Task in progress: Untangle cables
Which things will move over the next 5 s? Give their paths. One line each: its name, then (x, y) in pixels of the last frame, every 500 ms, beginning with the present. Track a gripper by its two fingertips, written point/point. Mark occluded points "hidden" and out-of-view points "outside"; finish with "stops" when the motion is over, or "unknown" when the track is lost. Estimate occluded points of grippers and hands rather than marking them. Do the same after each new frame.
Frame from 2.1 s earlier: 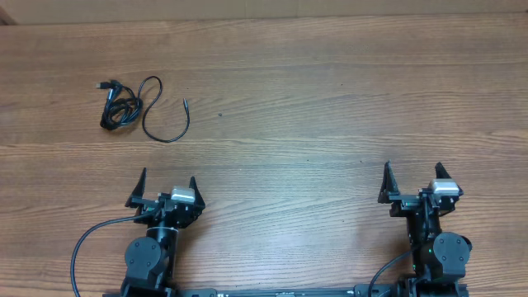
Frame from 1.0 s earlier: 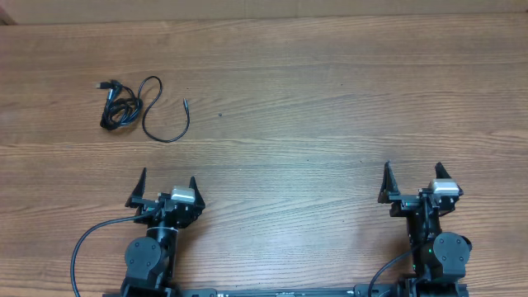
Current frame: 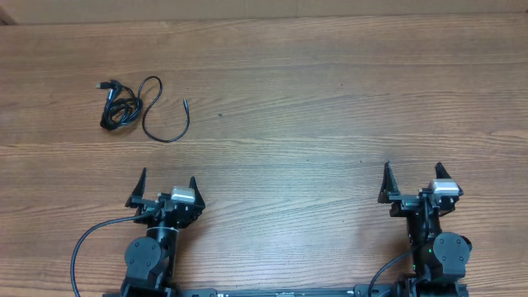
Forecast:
robot's left gripper: (146, 169)/(190, 178) (147, 169)/(190, 178) (146, 169)/(190, 178) (146, 172)/(191, 179) (125, 173)/(178, 177) (120, 147)/(175, 158) (131, 117)/(178, 134) (126, 124)/(168, 137) (126, 105)/(166, 119) (112, 95)/(149, 115) (102, 93)/(138, 114)

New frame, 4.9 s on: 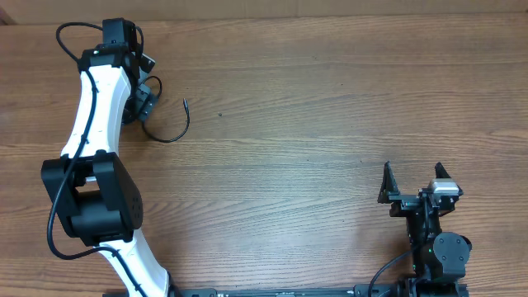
tangled black cable bundle: (134, 110) (134, 110) (134, 110) (134, 110) (134, 110) (134, 110) (134, 110) (137, 109) (148, 100) (200, 88) (263, 119)
robot's left gripper: (100, 90)/(137, 111) (108, 102)/(142, 124) (109, 102)/(141, 126) (106, 101)/(137, 125) (111, 106)/(140, 128) (120, 109)/(136, 122) (123, 110)/(133, 118) (128, 114)/(130, 115) (141, 97)/(142, 98) (193, 90)/(194, 90) (249, 111)/(249, 111)

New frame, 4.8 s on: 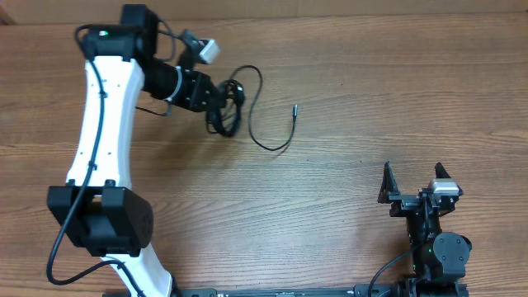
tangled black cable bundle: (238, 111) (299, 133) (300, 134) (303, 131) (294, 128) (292, 145) (294, 163) (297, 167) (301, 172) (301, 172) (295, 164)
robot's left gripper: (225, 103)/(226, 103) (285, 125)/(286, 125) (287, 128)/(288, 128) (290, 123)/(291, 124) (285, 123)/(286, 124) (274, 137)/(275, 138) (280, 155)/(280, 156) (288, 159)/(288, 160) (296, 166)/(296, 167) (296, 164)/(295, 165) (296, 141)/(291, 180)
robot's right gripper: (389, 164)/(435, 164) (372, 169)/(413, 162) (354, 184)/(377, 167) (348, 189)/(370, 170) (339, 181)/(361, 171) (339, 167)/(364, 170) (325, 167)/(345, 153) (311, 170)/(329, 137) (304, 168)/(310, 153) (307, 162)/(308, 161) (307, 162)/(307, 162)

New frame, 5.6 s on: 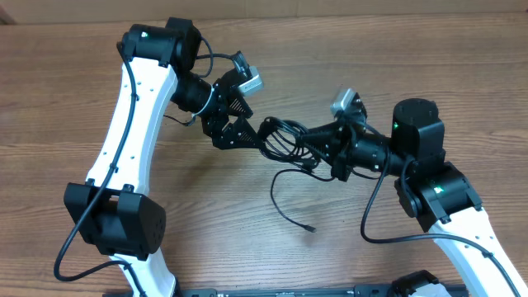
tangled black cable bundle: (288, 154) (286, 149) (287, 147) (288, 145) (293, 148) (299, 155) (299, 156) (299, 156) (299, 157) (297, 154) (293, 149)
robot's left gripper: (251, 116)/(261, 143) (255, 122)/(260, 135) (269, 131)/(269, 131) (269, 128)/(270, 132) (269, 130)/(269, 131) (285, 142)/(285, 143) (279, 134)/(279, 138) (277, 129)/(278, 136) (282, 139)/(282, 139) (287, 130)/(287, 130) (287, 108)/(287, 108)
robot's right gripper: (300, 136)/(300, 136) (297, 130)/(297, 130) (298, 126)/(298, 126) (303, 118)/(303, 118) (297, 127)/(311, 116) (297, 130)/(303, 124) (298, 131)/(299, 130) stops

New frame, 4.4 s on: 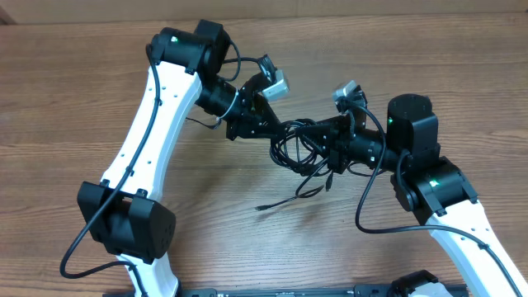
robot's left gripper: (285, 134)/(285, 134) (289, 111)/(289, 111) (269, 90)/(270, 86) (245, 111)/(259, 104) (235, 119)/(254, 126) (264, 120)/(275, 139) (276, 131)/(276, 131) (268, 124)/(268, 124) (248, 97)/(272, 120) (258, 98)/(279, 124) (263, 95)/(278, 129)
robot's right gripper: (300, 132)/(301, 131) (300, 130)/(301, 129) (302, 137)/(303, 136) (302, 136)/(303, 135) (303, 136)/(304, 135) (303, 134)/(304, 133) (303, 134)/(305, 133) (303, 137)/(304, 136) (303, 139)/(305, 138) (303, 139)/(305, 138) (298, 144)/(299, 142)

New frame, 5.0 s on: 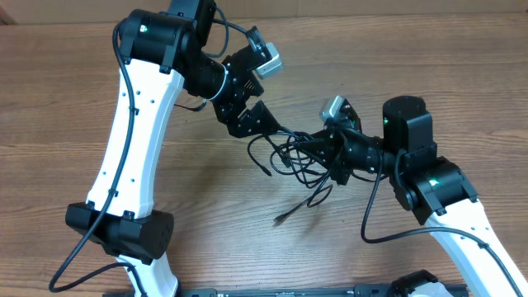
robot's left gripper: (263, 95)/(278, 129) (273, 103)/(281, 136) (278, 120)/(278, 120) (274, 103)/(282, 137) (274, 98)/(284, 138) (256, 95)/(269, 136) (244, 93)/(257, 135) (243, 93)/(257, 135) (243, 92)/(257, 134) (246, 90)/(260, 131) (267, 90)/(279, 131)
robot's right gripper: (298, 144)/(299, 142) (294, 139)/(295, 137) (296, 134)/(297, 132) (294, 137)/(295, 135) (293, 139)/(294, 137) (293, 138)/(294, 136) (293, 139)/(294, 137) (293, 142)/(293, 140) (292, 141)/(293, 139) (292, 139)/(293, 137) (291, 135)/(292, 133)

